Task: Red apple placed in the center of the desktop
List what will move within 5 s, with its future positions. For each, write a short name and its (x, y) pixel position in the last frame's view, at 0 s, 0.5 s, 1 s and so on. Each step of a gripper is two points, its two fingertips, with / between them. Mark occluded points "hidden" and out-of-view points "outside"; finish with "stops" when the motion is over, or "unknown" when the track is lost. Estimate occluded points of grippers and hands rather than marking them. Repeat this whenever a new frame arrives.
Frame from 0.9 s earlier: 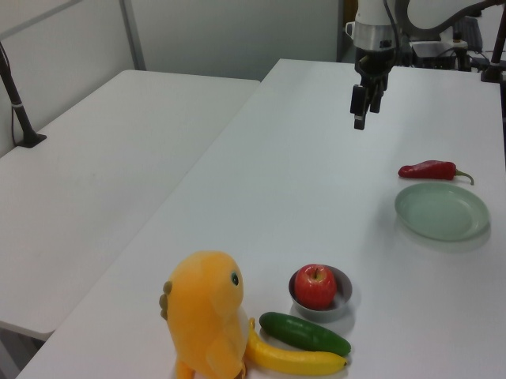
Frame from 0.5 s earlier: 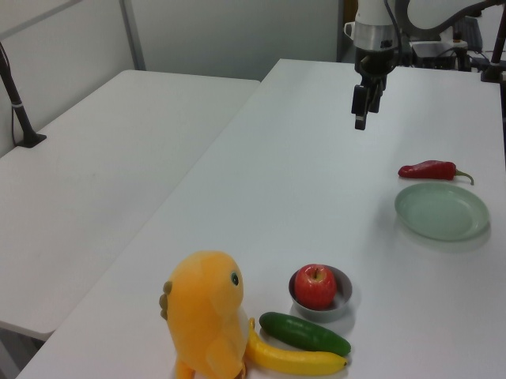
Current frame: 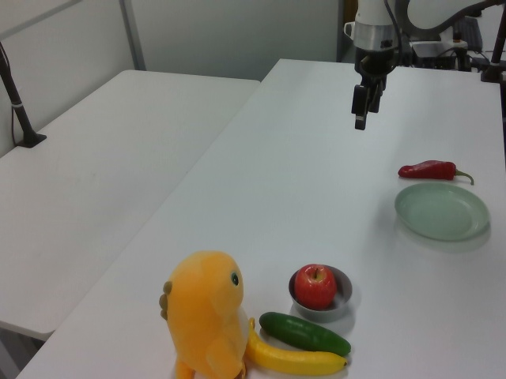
red apple: (315, 287) (315, 287) (315, 287) (315, 287) (315, 287) (315, 287) (315, 287) (312, 286) (306, 210) (319, 169) (338, 142)
gripper: (374, 113)/(361, 129) (357, 124)/(345, 140) (348, 159)/(331, 177) (344, 213)/(331, 237) (329, 248)/(314, 275) (329, 264)/(315, 293) (320, 268)/(305, 297) (315, 272)/(305, 294) (302, 188)/(287, 202) (323, 161)/(310, 175) (343, 126)/(332, 139)

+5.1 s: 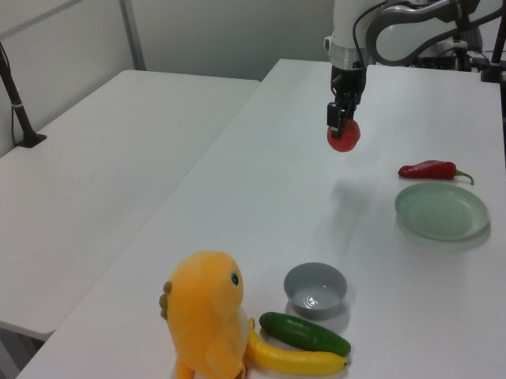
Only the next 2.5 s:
red apple: (343, 135) (350, 149) (343, 164) (339, 170) stops
gripper: (348, 125)/(337, 137) (354, 139)/(344, 152) (344, 154)/(334, 167) (346, 151)/(332, 169) (354, 114)/(339, 131) (375, 100)/(359, 114)

